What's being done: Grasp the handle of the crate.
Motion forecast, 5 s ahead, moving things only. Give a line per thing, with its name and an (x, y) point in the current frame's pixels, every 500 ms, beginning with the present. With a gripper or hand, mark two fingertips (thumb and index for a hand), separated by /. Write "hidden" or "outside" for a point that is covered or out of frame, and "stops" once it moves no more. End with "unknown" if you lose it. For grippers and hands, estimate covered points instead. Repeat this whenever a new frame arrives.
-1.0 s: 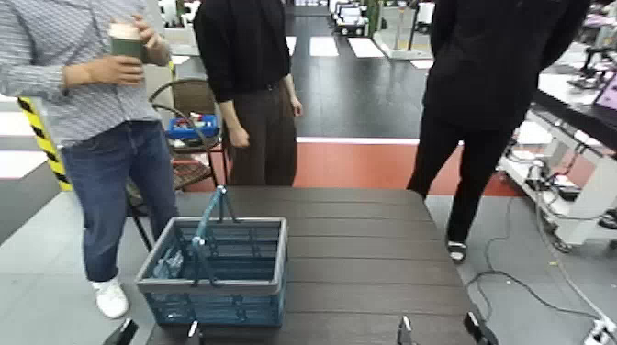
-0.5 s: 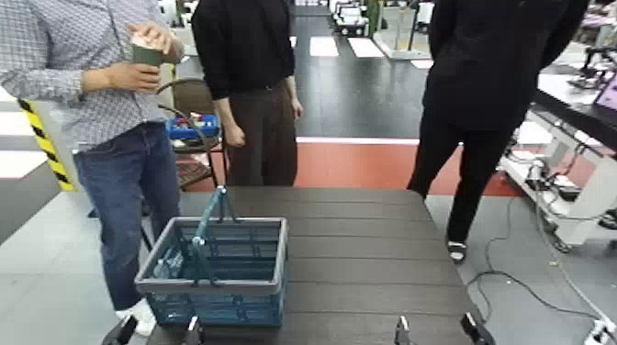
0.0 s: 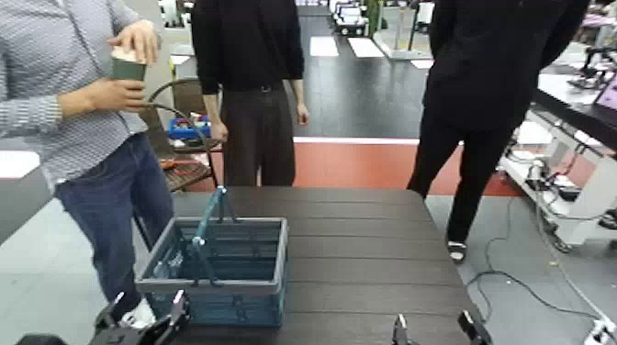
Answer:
hand of person in checked shirt on the left: (131, 80)/(145, 85) (118, 89)/(132, 94) (126, 78)/(140, 82) (134, 73)/(149, 78) (131, 76)/(145, 80) (128, 79)/(142, 83) (130, 80)/(144, 83) (116, 78)/(129, 82) (114, 76)/(127, 81) (114, 67)/(128, 72) (100, 63)/(115, 68)
hand of person in checked shirt on the right: (109, 41)/(126, 49) (103, 50)/(113, 57) (119, 41)/(122, 47) (137, 36)/(138, 43) (156, 30)/(165, 39) (175, 23)/(192, 34) (137, 21)/(164, 37) (95, 32)/(121, 45) (98, 26)/(112, 40) (101, 30)/(99, 33) (82, 33)/(80, 32)
robot's left gripper: (128, 302)/(183, 300) (148, 272)/(184, 264) (157, 250)/(180, 235) (150, 237)/(167, 219) (164, 231)/(175, 206) (184, 227)/(192, 198) (196, 226)/(204, 197) (203, 227)/(211, 199) (214, 220)/(219, 205) (219, 215)/(220, 213) (230, 219)/(230, 217)
robot's right gripper: (401, 327)/(464, 321) (400, 326)/(463, 320) (398, 324)/(461, 319) (397, 323)/(459, 318) (394, 322)/(456, 316) (391, 320)/(453, 314) stops

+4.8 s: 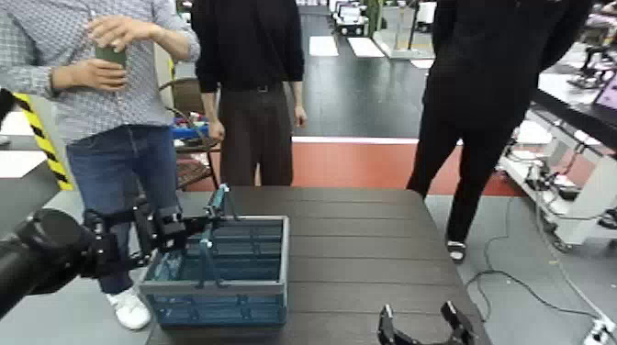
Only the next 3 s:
blue plastic crate with handle: (218, 269) (228, 274) (246, 278) (261, 286) (280, 297) (300, 307) (316, 316)
hand of person in checked shirt on the left: (109, 62)/(123, 66) (87, 66)/(102, 70) (66, 69)/(80, 73) (66, 64)/(81, 67) (78, 63)/(92, 66) (91, 64)/(105, 68) (101, 65)/(116, 68)
hand of person in checked shirt on the right: (96, 34)/(85, 26) (60, 31)/(74, 42) (34, 34)/(55, 47) (54, 34)/(55, 33) (81, 40)/(80, 39) (108, 48)/(111, 51) (129, 54)/(135, 60)
hand of person in navy jacket: outside outside (194, 64)/(195, 69) outside outside outside (334, 97)/(330, 102)
robot's left gripper: (223, 217)/(224, 216) (243, 222)/(243, 221) (263, 226)/(263, 225) (284, 235)/(284, 234) (311, 261)/(311, 260) (329, 279)/(329, 277) (341, 289)/(341, 287)
robot's right gripper: (387, 317)/(447, 311) (392, 318)/(453, 313) (394, 317)/(455, 312) (397, 317)/(460, 314) (400, 317)/(463, 316) (402, 318)/(466, 318) (403, 318)/(468, 319)

